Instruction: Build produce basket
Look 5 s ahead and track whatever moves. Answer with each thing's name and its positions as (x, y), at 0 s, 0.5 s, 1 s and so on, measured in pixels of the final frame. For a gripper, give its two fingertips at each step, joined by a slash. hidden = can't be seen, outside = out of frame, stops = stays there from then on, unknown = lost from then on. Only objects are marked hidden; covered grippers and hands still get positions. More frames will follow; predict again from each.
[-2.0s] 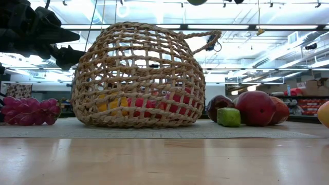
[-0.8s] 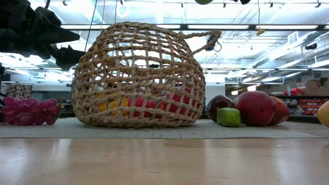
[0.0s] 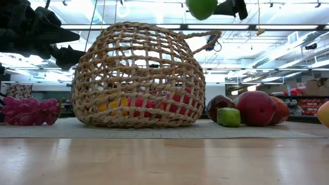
green apple: (202, 5) (199, 14) (195, 7) (186, 4) (177, 2) (169, 0) hidden hidden hidden hidden hidden
robot's right gripper: outside/(206, 13) (193, 2)/(203, 25) outside/(198, 16) outside/(192, 12) outside/(175, 10) outside outside outside outside outside outside

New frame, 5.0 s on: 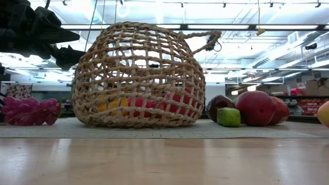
green apple: hidden hidden hidden hidden (138, 2) (139, 26) (147, 44) (153, 54) (150, 66) (152, 81) (157, 90)
robot's right gripper: outside outside outside outside outside/(143, 10) (132, 16)/(144, 31) (142, 39)/(151, 53) (147, 44)/(155, 58) (143, 62)/(152, 74) (143, 59)/(152, 75) (139, 46)/(151, 60)

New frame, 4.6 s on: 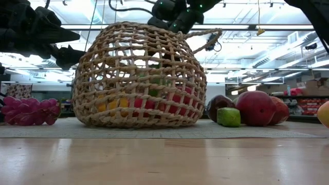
green apple: (152, 84) (158, 91) (163, 98) (169, 104) stops
robot's right gripper: (143, 58)/(153, 73) (139, 44)/(151, 58) (143, 33)/(155, 46) (147, 20)/(158, 33) (163, 13)/(173, 26) (188, 9)/(198, 22) (215, 6)/(225, 22) (225, 31)/(236, 47) (227, 36)/(240, 51) (229, 71)/(243, 74) (230, 83)/(246, 82)

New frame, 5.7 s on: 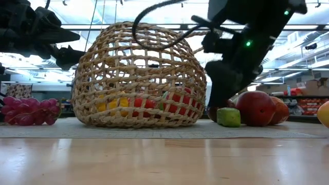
long green gourd: (228, 117) (231, 116) (230, 117) (234, 118) (235, 118) (238, 118) (232, 117) (230, 86) (232, 81) (230, 61) (227, 41)
red mango: (255, 108) (273, 109) (275, 109) (276, 109) (278, 109) (282, 109) stops
robot's right gripper: (211, 108)/(225, 101) (218, 118)/(234, 113) (214, 116)/(233, 115) (215, 104)/(232, 102) (222, 115)/(244, 114) (224, 119)/(245, 117) (228, 118)/(240, 118) (225, 79)/(235, 84) (228, 79)/(239, 86) (223, 45)/(234, 57) (224, 33)/(235, 46)

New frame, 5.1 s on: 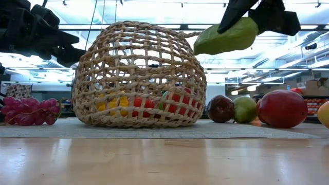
long green gourd: (227, 37) (213, 23) (199, 9) (191, 0) hidden hidden hidden hidden hidden (168, 0) hidden
robot's right gripper: (223, 33)/(233, 46) (216, 11)/(224, 27) (201, 10)/(209, 24) outside outside outside outside outside outside (173, 4)/(175, 4) outside

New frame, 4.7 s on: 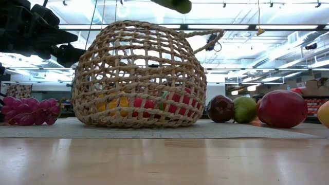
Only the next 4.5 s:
long green gourd: (168, 0) hidden hidden hidden hidden hidden hidden (173, 1) (156, 17) (139, 41)
robot's right gripper: (173, 4)/(175, 4) outside outside outside outside outside (184, 9)/outside (168, 4)/outside (163, 26)/(169, 23) (139, 50)/(143, 45)

